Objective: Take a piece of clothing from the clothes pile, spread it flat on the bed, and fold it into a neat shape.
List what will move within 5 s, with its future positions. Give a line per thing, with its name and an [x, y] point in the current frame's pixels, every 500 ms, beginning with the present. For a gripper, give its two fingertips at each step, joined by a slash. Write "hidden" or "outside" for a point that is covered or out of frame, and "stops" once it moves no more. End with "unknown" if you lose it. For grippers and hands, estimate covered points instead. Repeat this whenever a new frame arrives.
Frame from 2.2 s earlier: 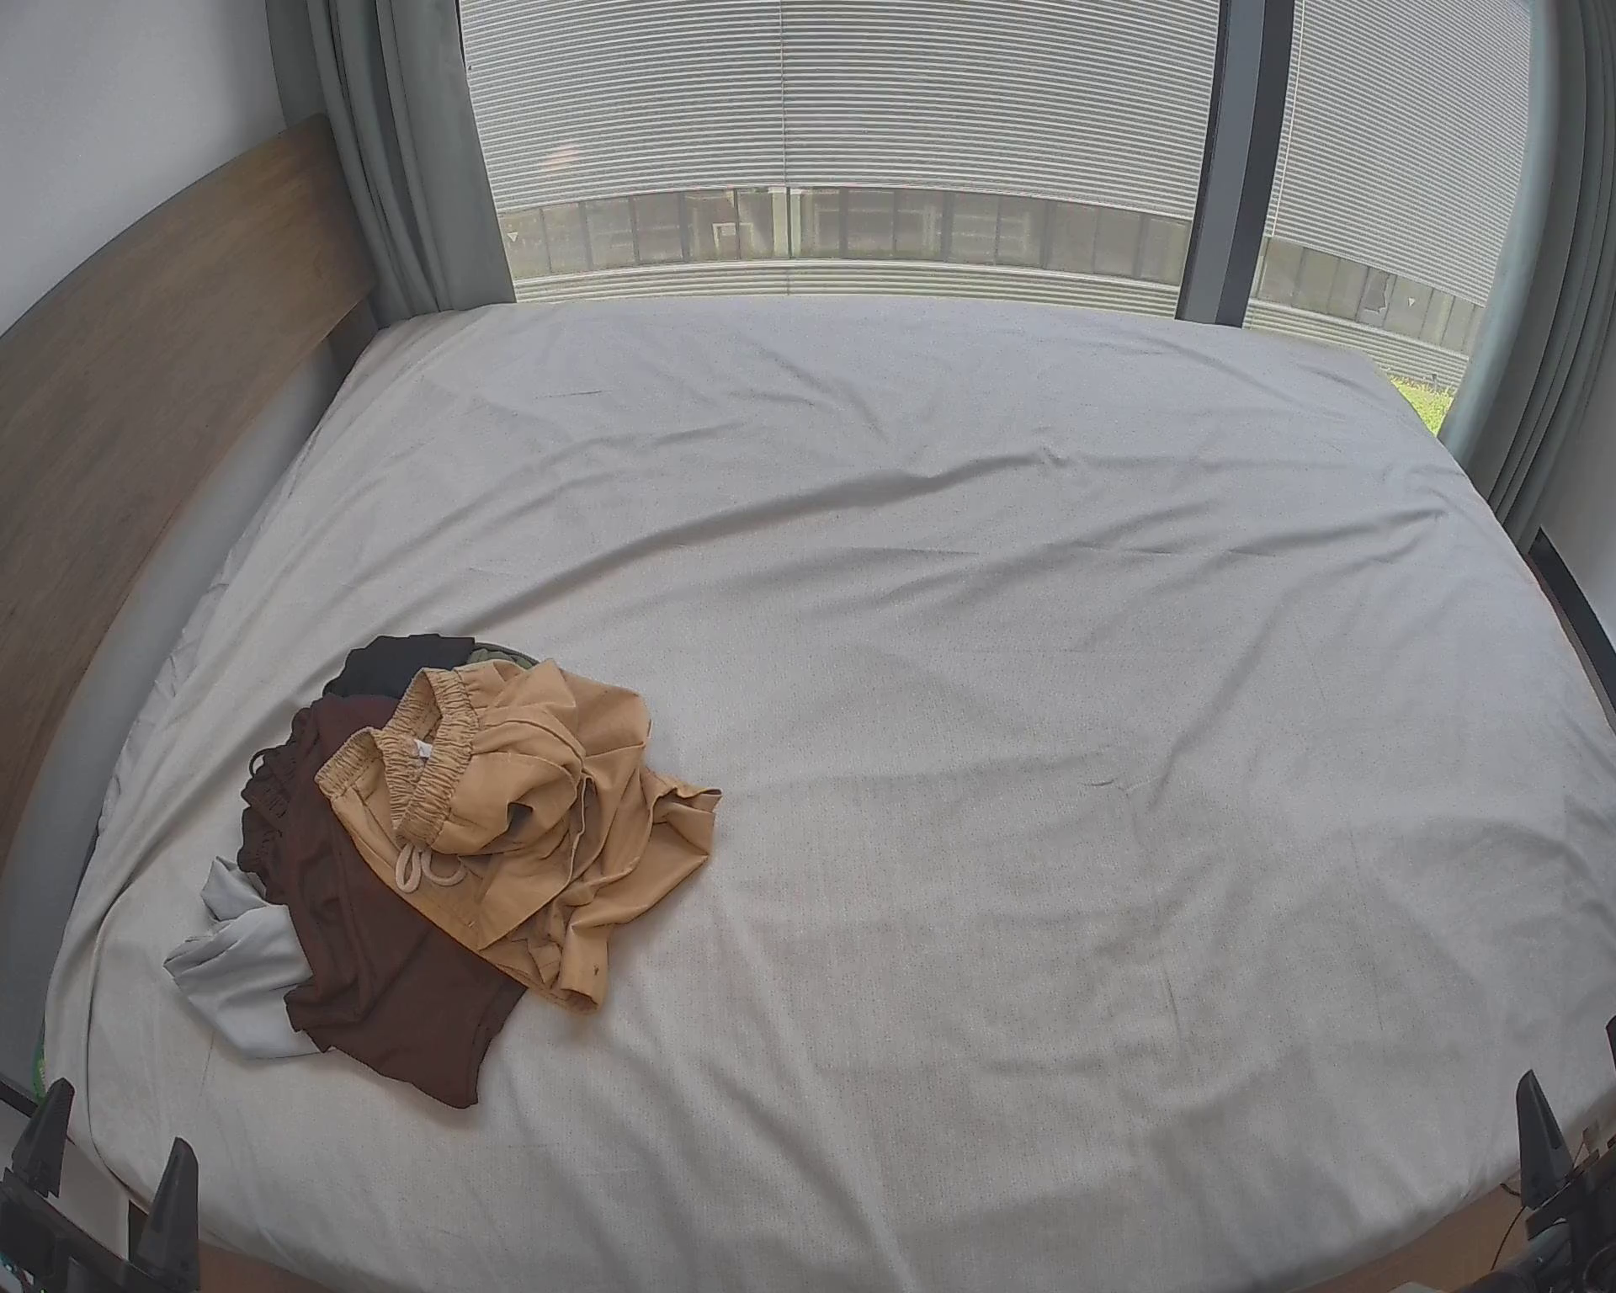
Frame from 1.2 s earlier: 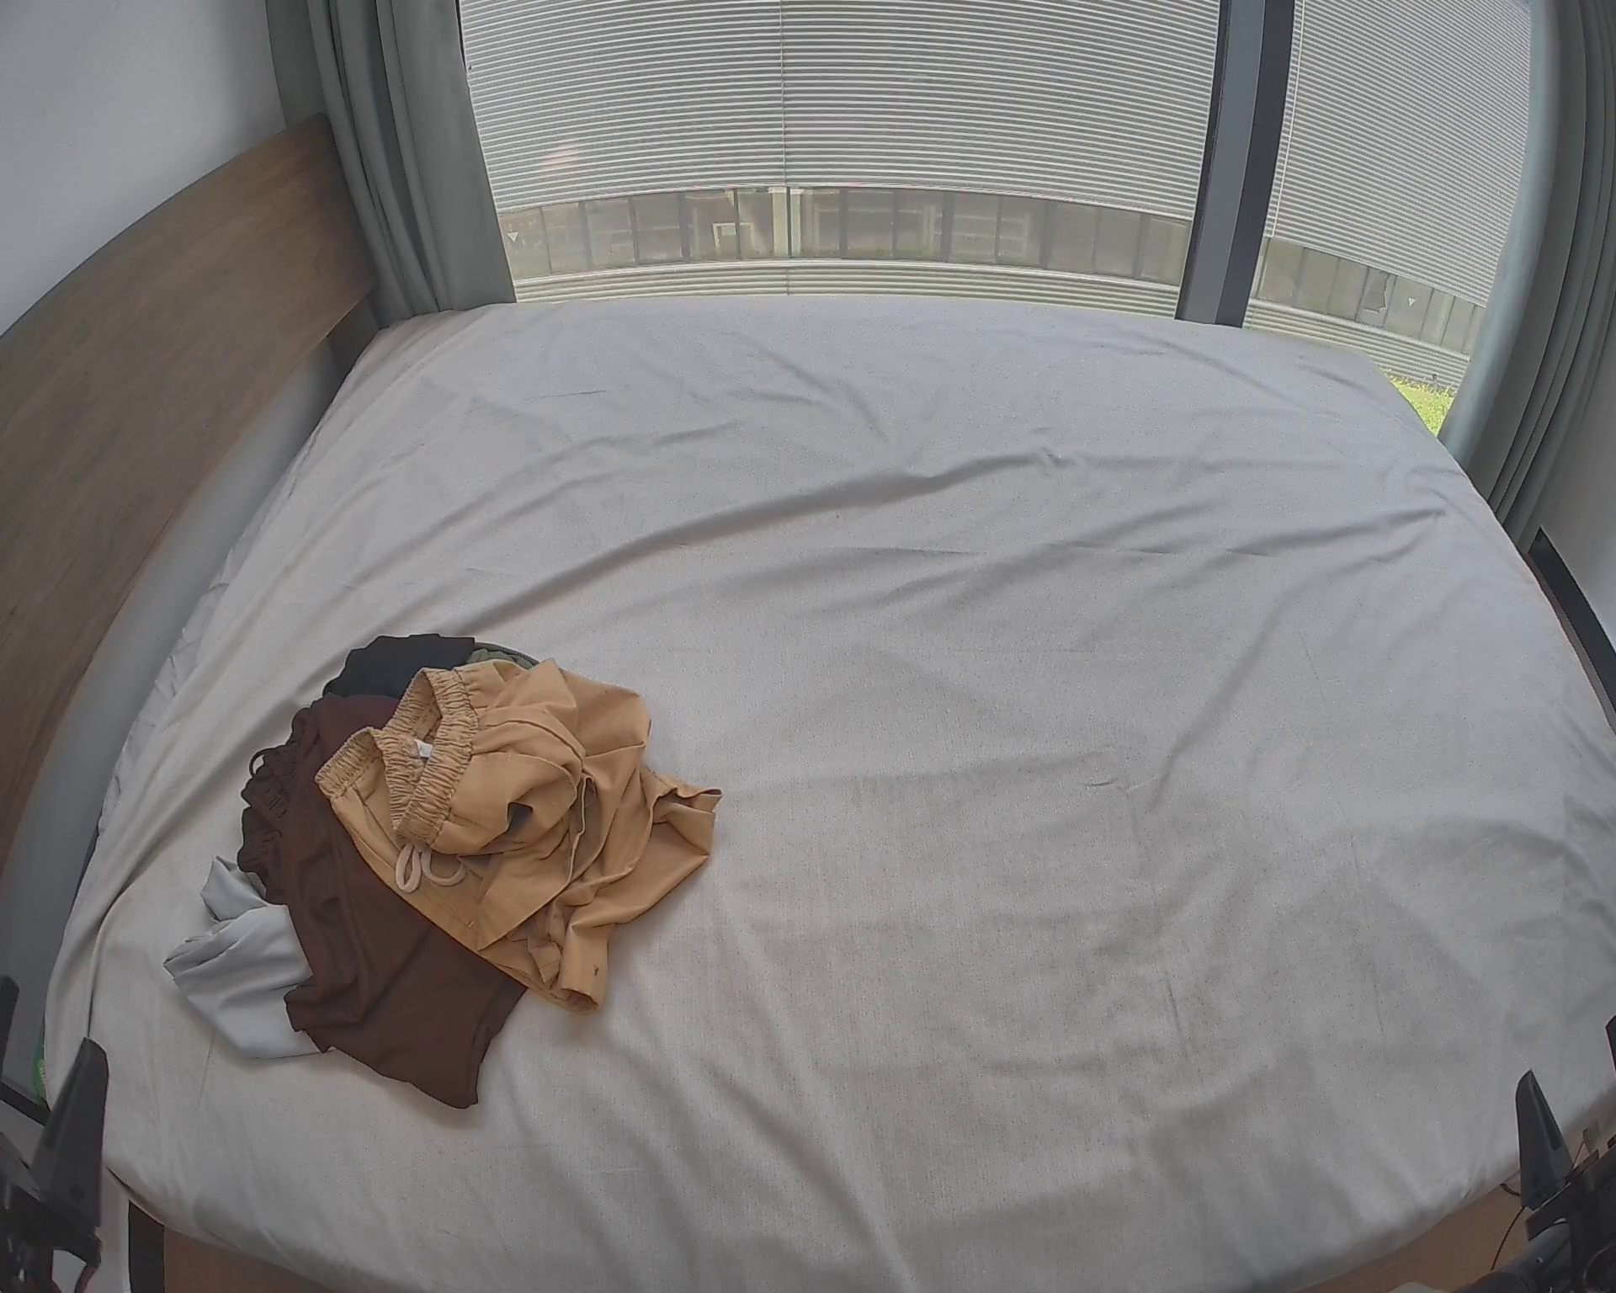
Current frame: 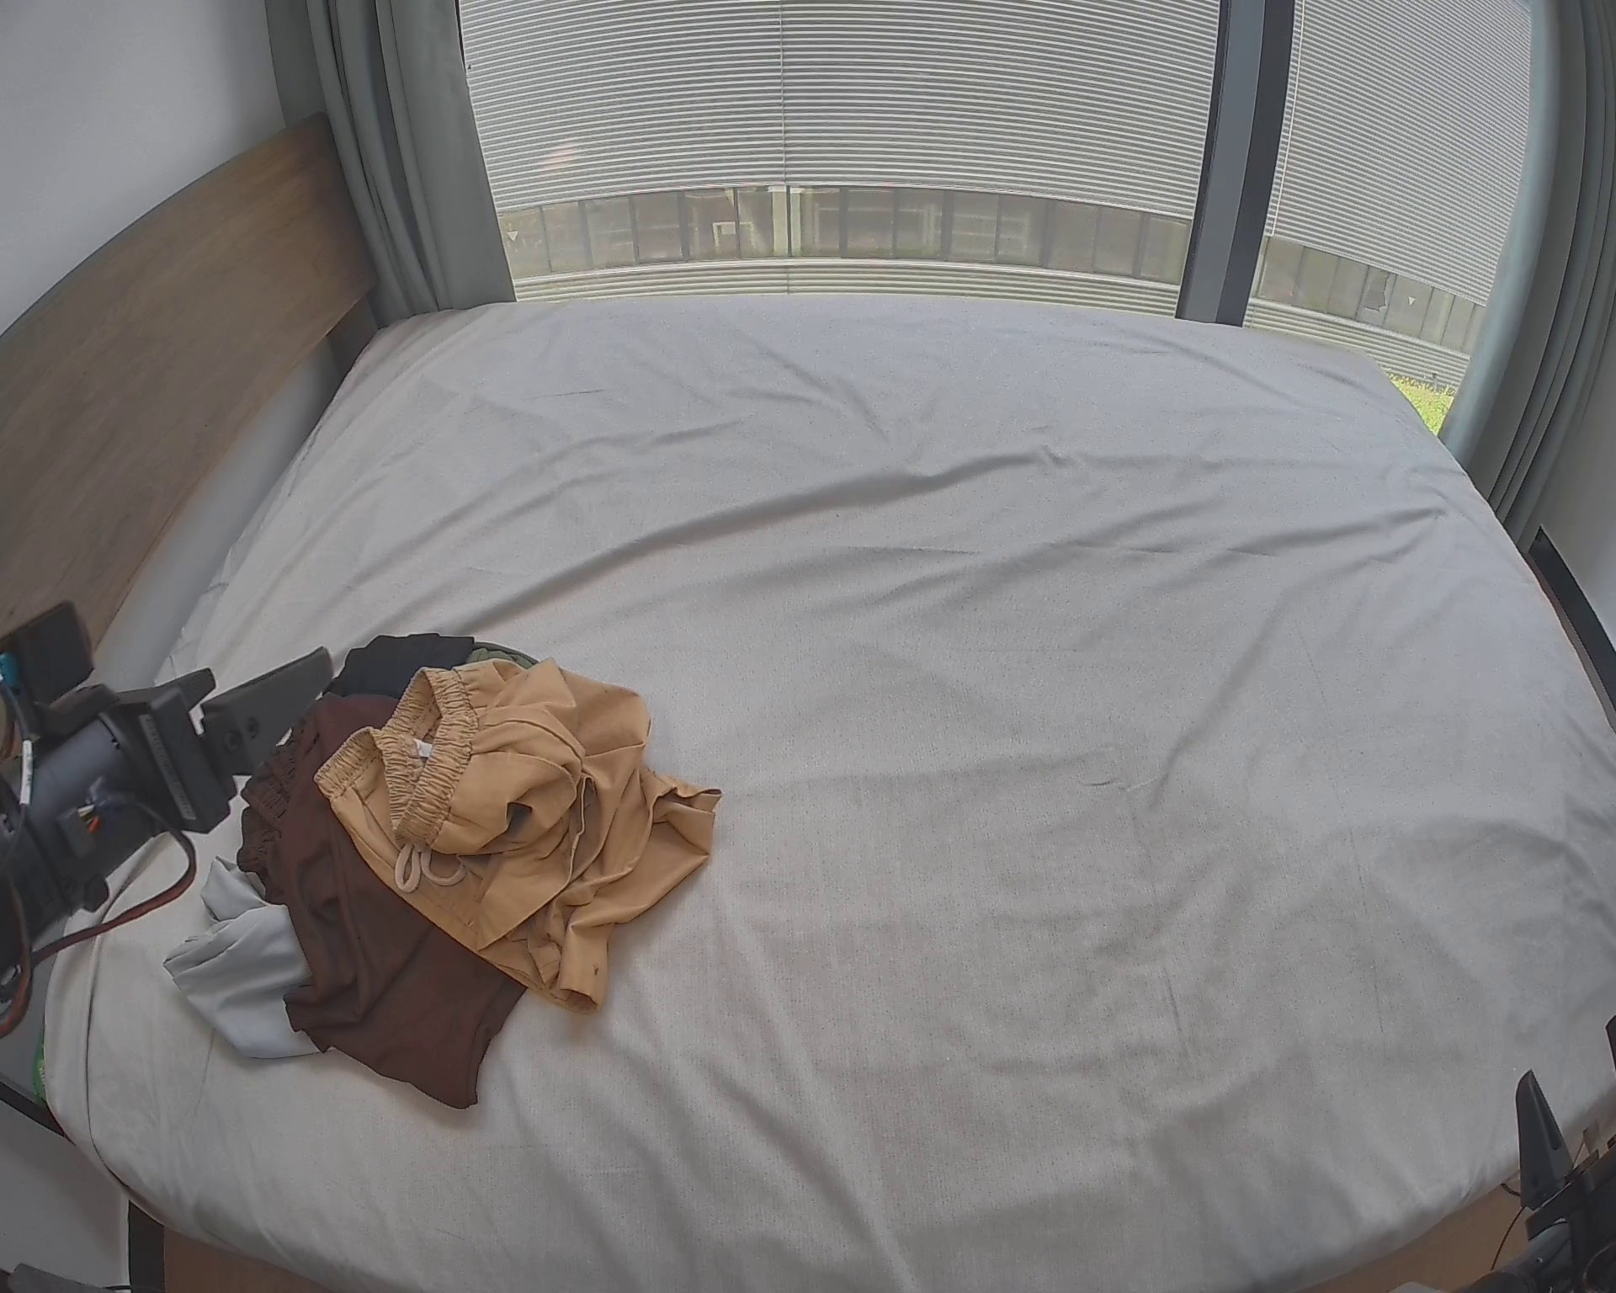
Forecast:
robot's left gripper: [207, 672]/[317, 657] [286, 658]/[396, 634] [321, 669]/[424, 635] [341, 709]/[440, 677] [362, 732]/[451, 696] [400, 727]/[485, 689] [438, 746]/[520, 710] [461, 756]/[541, 722] [501, 743]/[506, 741] [515, 706]/[518, 701] [511, 674]/[513, 668]

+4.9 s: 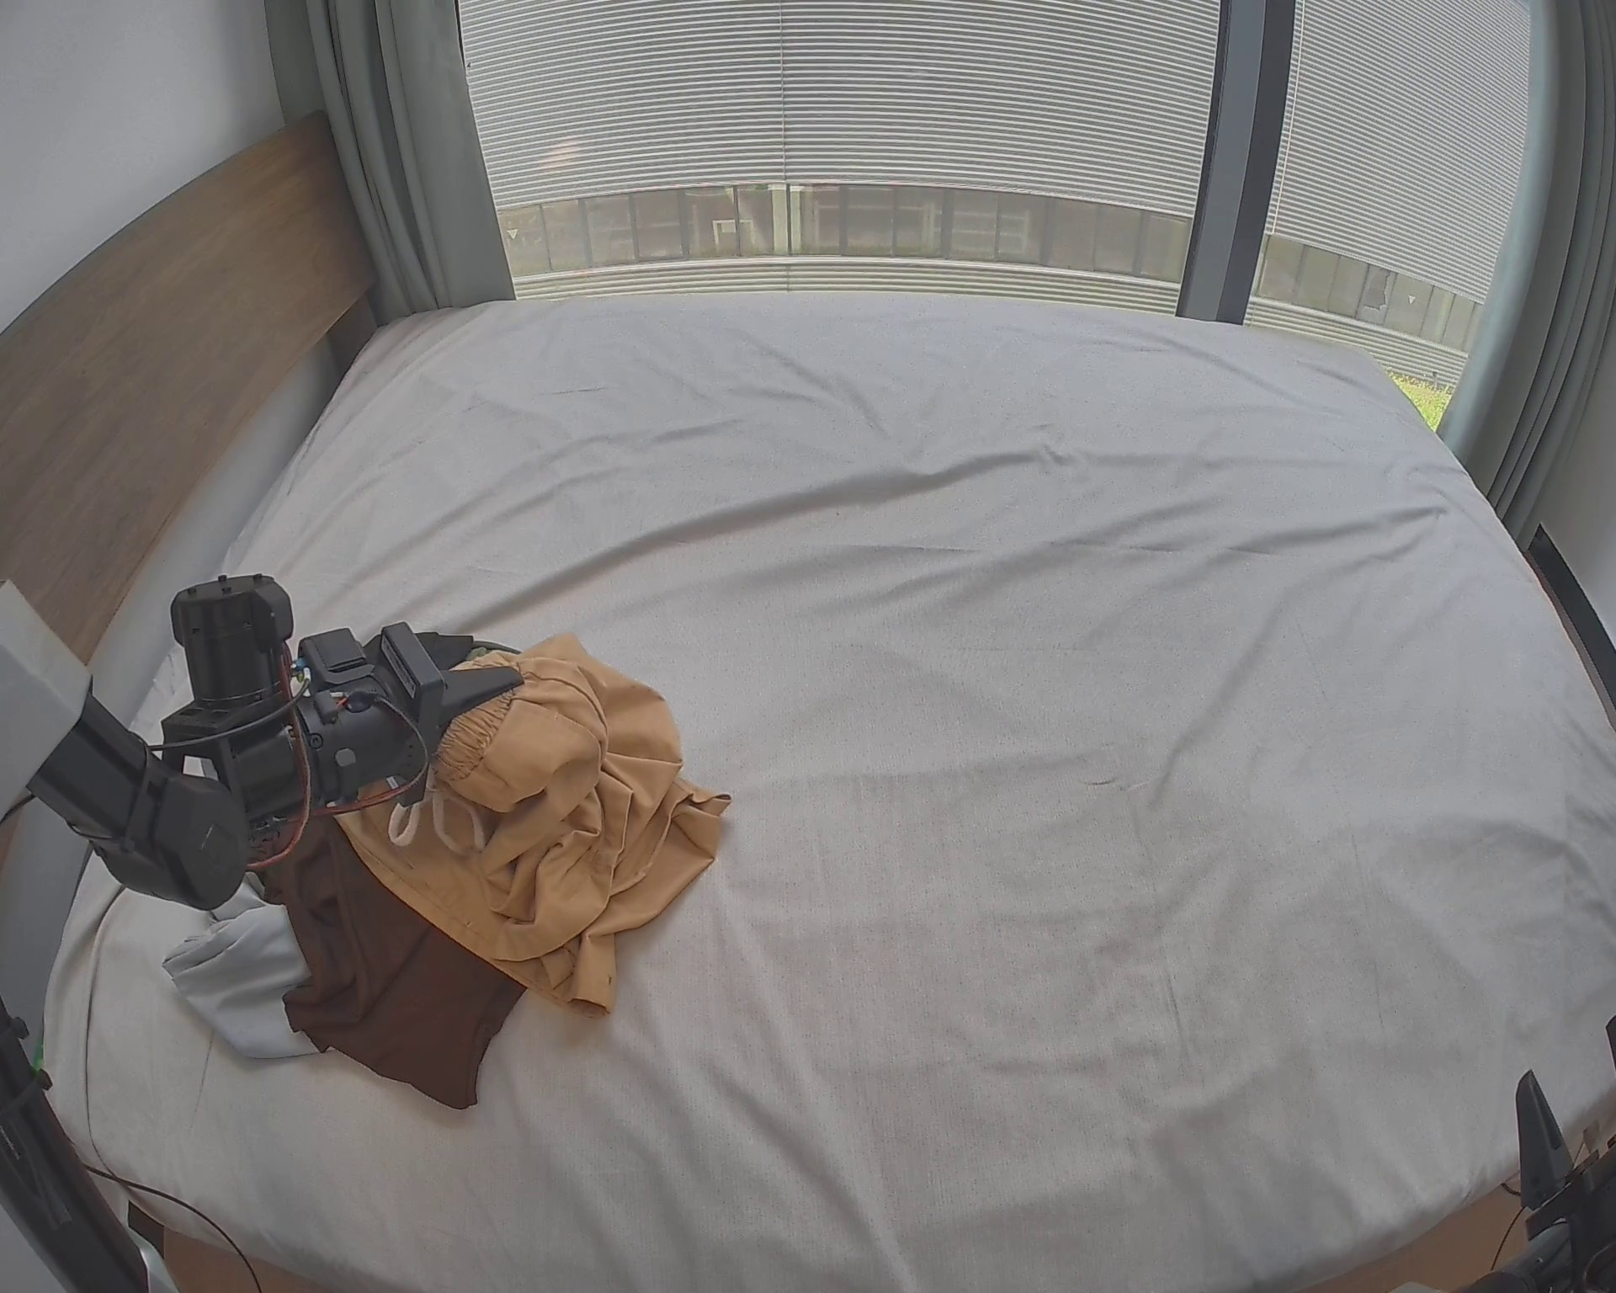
tan drawstring shorts: [543, 806] [550, 810] [562, 815] [632, 820] [727, 818] [817, 808] [937, 797] [1058, 785] [1061, 780] [985, 778] [941, 807]
robot's left gripper: [515, 682]/[517, 677] [516, 698]/[517, 692] [574, 673]/[575, 666] [639, 587]/[638, 578] [687, 505]/[684, 494] [821, 496]/[819, 484] [1020, 471]/[1019, 458] [1183, 381]/[1181, 367] [1031, 416]/[1030, 404] [908, 522]/[908, 512] [747, 553]/[748, 544]

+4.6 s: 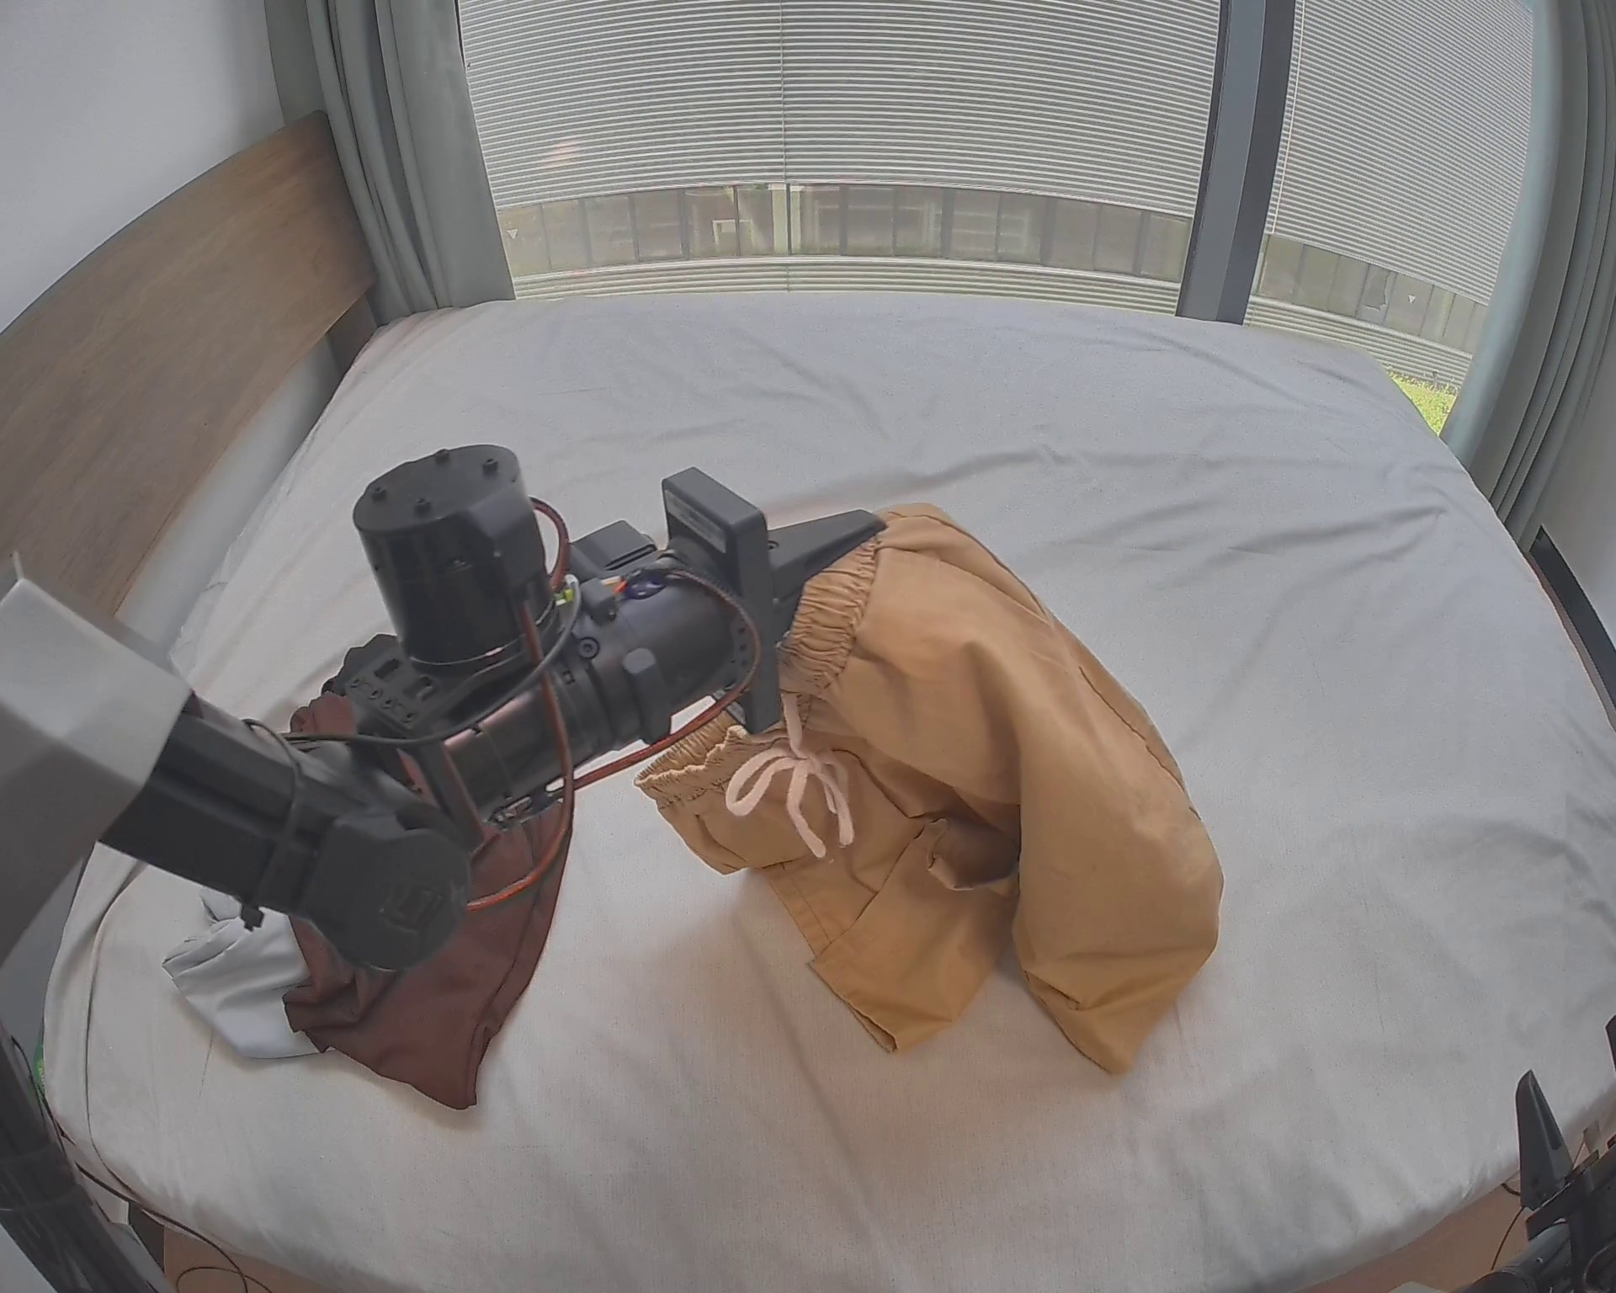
tan drawstring shorts: [970, 778] [934, 815] [898, 851] [874, 870] [858, 876] [845, 881] stops
robot's left gripper: [875, 530]/[875, 520] [728, 566]/[729, 557] [626, 671]/[627, 666] [556, 763]/[559, 760] [545, 779]/[548, 777] [530, 773]/[533, 771] [524, 772]/[527, 770] [511, 770]/[514, 768] [500, 779]/[504, 777] [525, 793]/[529, 792] [523, 786]/[526, 785]
robot's right gripper: [1534, 1067]/[1614, 1016] [1534, 1067]/[1614, 1016] [1534, 1067]/[1614, 1016] [1533, 1068]/[1614, 1016] [1535, 1066]/[1614, 1016] outside [1555, 749]/[1576, 768] [1322, 683]/[1388, 718] [1201, 845]/[1274, 870] [1152, 881]/[1213, 917] [1115, 909]/[1167, 954]

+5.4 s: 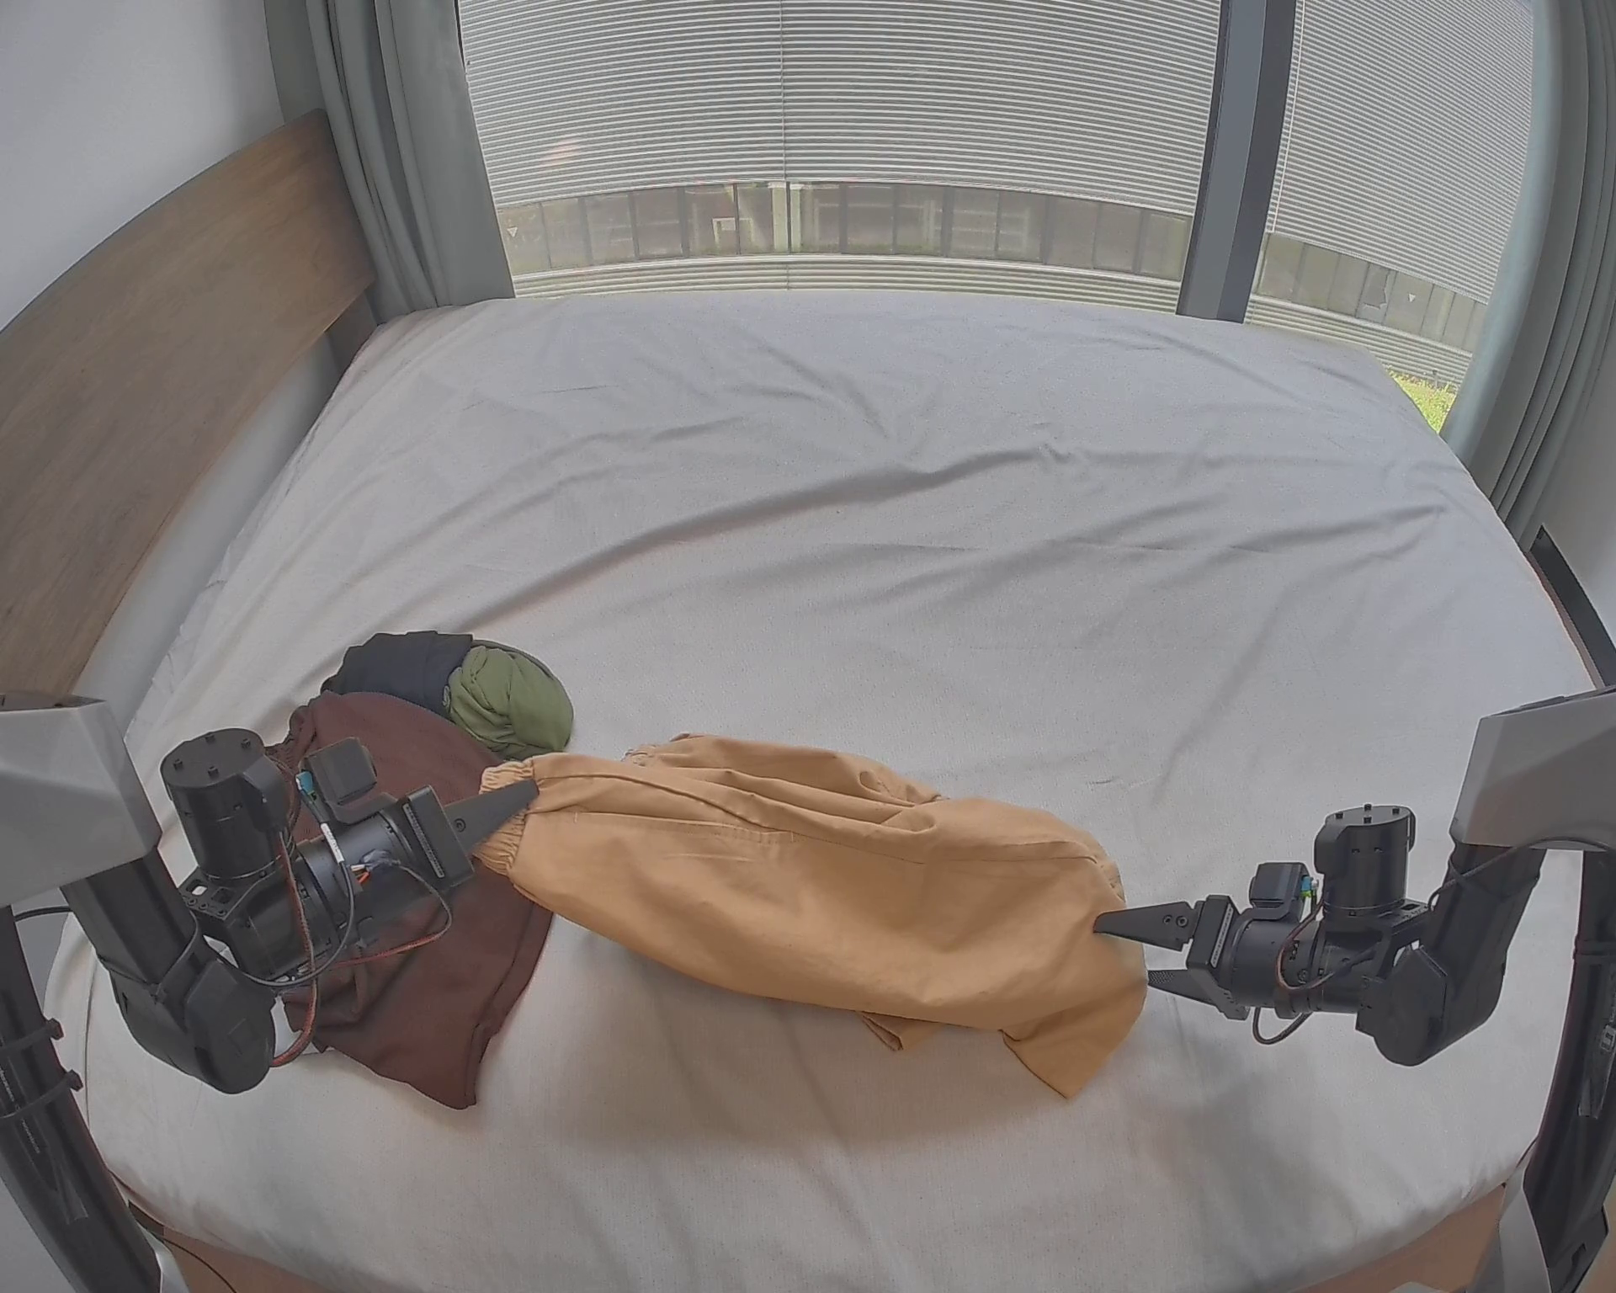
robot's left gripper: [527, 787]/[530, 785] [529, 789]/[533, 787] [533, 802]/[537, 800] [548, 818]/[551, 816] [546, 817]/[550, 815] [541, 814]/[545, 813] [541, 814]/[545, 812] [544, 817]/[547, 815] [544, 814]/[547, 813] [543, 813]/[546, 811] [507, 805]/[511, 803]
robot's right gripper: [1100, 918]/[1149, 967] [1081, 911]/[1127, 958] [1111, 924]/[1113, 926] [1068, 932]/[1070, 933] [1028, 1062]/[1042, 1063] [1036, 987]/[1085, 1007] [1026, 952]/[1074, 971] [1035, 937]/[1074, 949] [1025, 958]/[1065, 971] [1049, 966]/[1051, 967] [1078, 890]/[1080, 890]

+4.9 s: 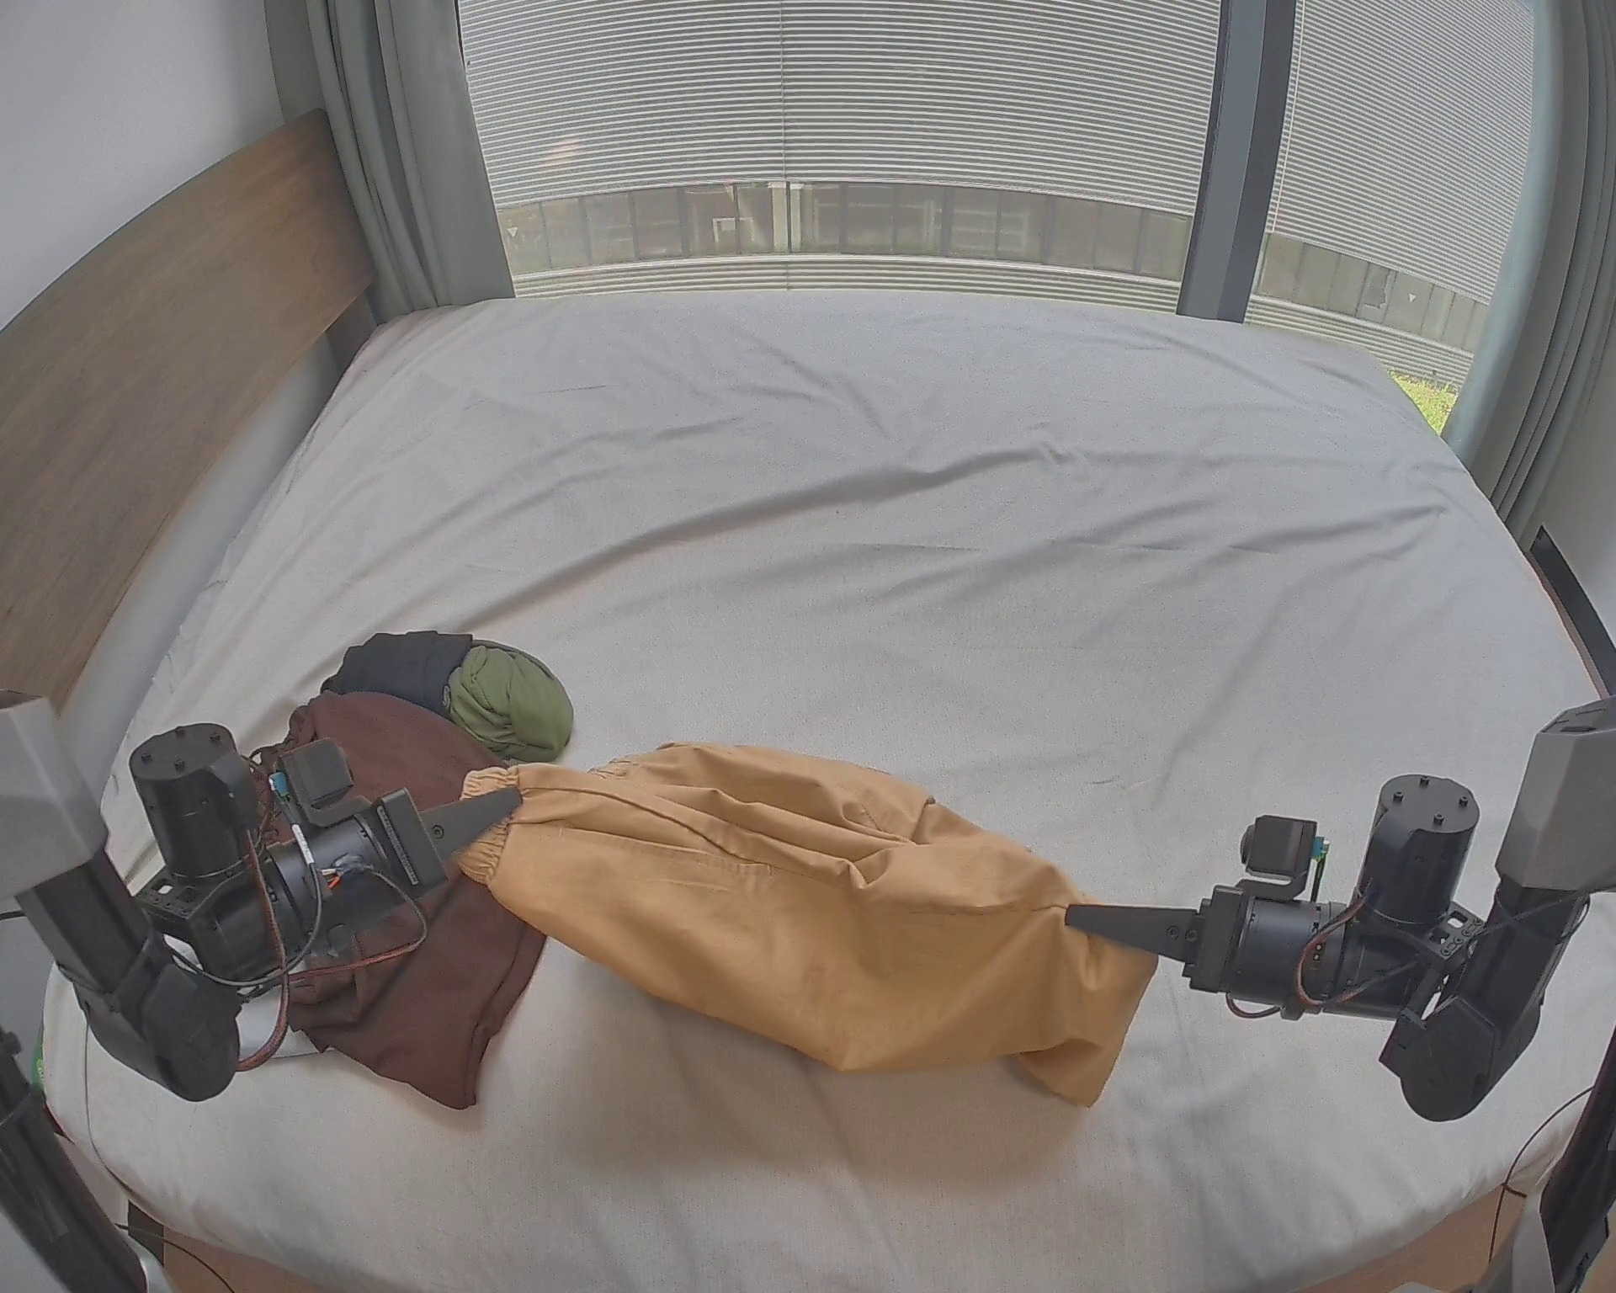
tan drawstring shorts: [818, 904] [797, 887] [751, 854] [746, 828] [777, 813] [808, 799] [824, 790] [828, 790] [847, 781] [894, 770] [853, 765]
robot's left gripper: [511, 796]/[515, 794] [439, 756]/[442, 753] [364, 758]/[367, 754] [333, 676]/[335, 671] [368, 665]/[371, 660] [415, 663]/[418, 659] [449, 632]/[452, 628] [472, 673]/[476, 669] [456, 620]/[458, 616] [482, 639]/[485, 635] [466, 602]/[468, 597]
robot's right gripper: [1071, 909]/[1073, 909] [1100, 800]/[1102, 801] [1128, 700]/[1129, 701] [1204, 606]/[1204, 608] [1274, 545]/[1273, 548] [1254, 602]/[1255, 604] [1265, 620]/[1266, 621] [1258, 631]/[1259, 632] [1283, 634]/[1285, 636] [1341, 584]/[1341, 586] [1285, 610]/[1287, 612]

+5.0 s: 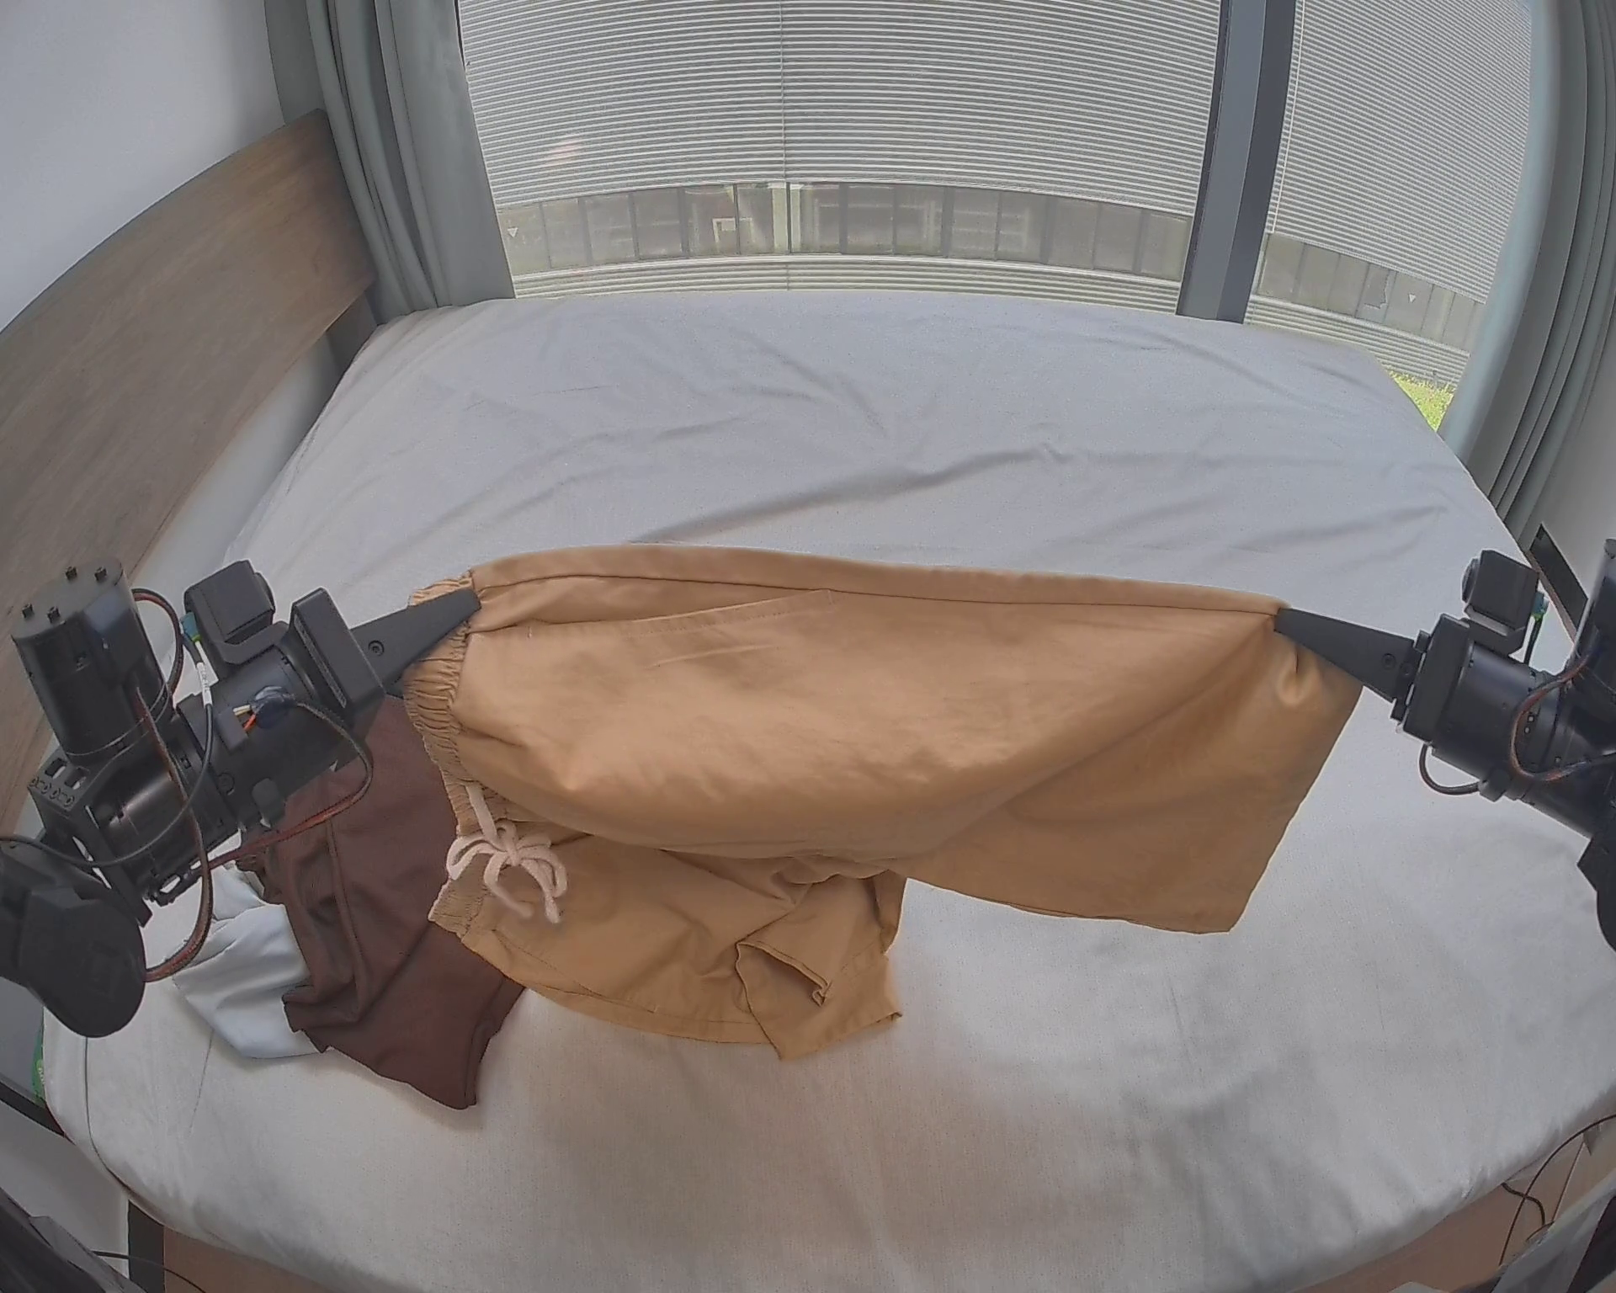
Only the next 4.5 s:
tan drawstring shorts: [853, 765] [831, 745] [824, 750] [817, 755] [811, 760] [811, 760] [805, 747] [802, 747] [798, 747] [767, 782]
robot's left gripper: [466, 602]/[468, 597] [518, 555]/[521, 551] [554, 560]/[558, 556] [584, 563]/[588, 559] [591, 572]/[595, 569] [596, 565]/[600, 561] [581, 543]/[585, 539] [579, 542]/[582, 538] [561, 540]/[576, 524] [537, 557]/[596, 494]
robot's right gripper: [1285, 610]/[1287, 612] [1217, 573]/[1219, 575] [1167, 554]/[1169, 556] [1146, 556]/[1148, 558] [1135, 565]/[1138, 567] [1132, 570]/[1134, 572] [1127, 571]/[1129, 573] [1122, 571]/[1124, 573] [1113, 556]/[1124, 565] [1080, 551]/[1129, 583]

